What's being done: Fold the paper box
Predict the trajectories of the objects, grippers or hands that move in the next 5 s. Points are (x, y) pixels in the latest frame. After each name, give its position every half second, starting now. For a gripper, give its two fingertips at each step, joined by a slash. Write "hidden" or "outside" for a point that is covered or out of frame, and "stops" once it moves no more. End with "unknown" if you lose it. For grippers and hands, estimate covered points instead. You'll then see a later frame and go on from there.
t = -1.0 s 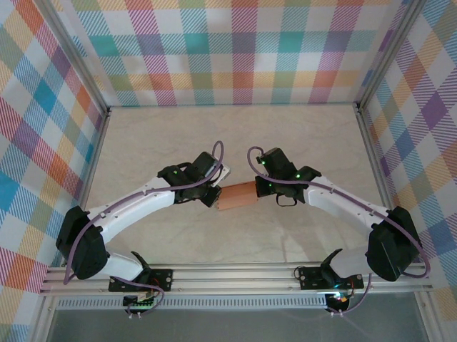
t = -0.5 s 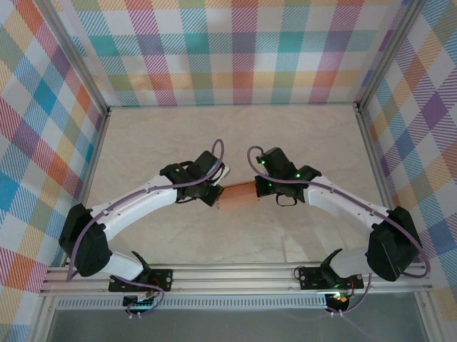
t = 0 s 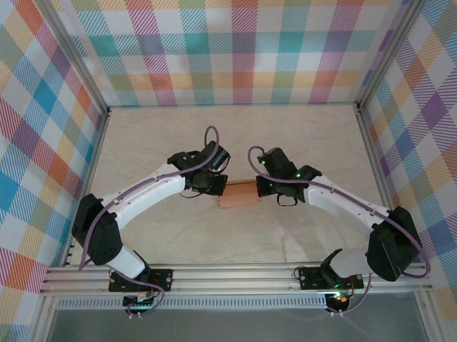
robot's left gripper: (218, 188)/(218, 188) (218, 187)/(218, 187) (218, 189)/(218, 189) (221, 188)/(221, 188) (222, 188)/(222, 188) (217, 190)/(226, 191) (209, 183)/(233, 182) (216, 187)/(223, 184) (218, 188)/(223, 186) (219, 188)/(224, 186) (223, 185)/(223, 185)
robot's right gripper: (261, 184)/(261, 184) (261, 183)/(261, 183) (260, 184)/(260, 184) (250, 187)/(265, 182) (254, 175)/(267, 176) (256, 181)/(265, 183) (255, 180)/(265, 182) (255, 180)/(265, 182) (255, 180)/(268, 182) (263, 183)/(266, 184) (265, 182)/(265, 182)

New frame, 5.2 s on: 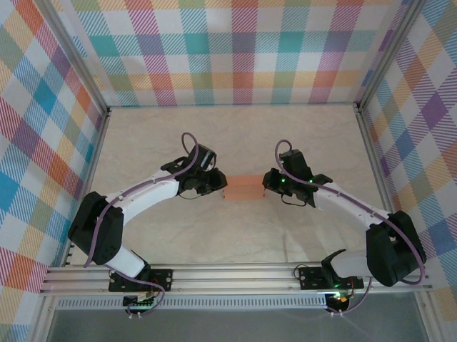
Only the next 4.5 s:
salmon-pink paper box: (244, 187) (245, 187) (245, 187) (245, 187) (243, 185) (240, 177) stops
robot's left gripper: (220, 186)/(225, 184) (209, 170)/(232, 173) (240, 161)/(246, 182) (241, 181)/(242, 191) (237, 180)/(237, 189) (234, 160)/(235, 184) (216, 158)/(230, 180) (158, 161)/(184, 167) (147, 171)/(171, 171) (147, 169)/(170, 167)
robot's right gripper: (264, 181)/(266, 182) (265, 170)/(283, 178) (282, 177)/(300, 185) (283, 180)/(300, 188) (282, 182)/(300, 190) (282, 183)/(299, 192) (280, 180)/(301, 186) (293, 165)/(318, 165) (302, 166)/(325, 166) (300, 163)/(324, 162)

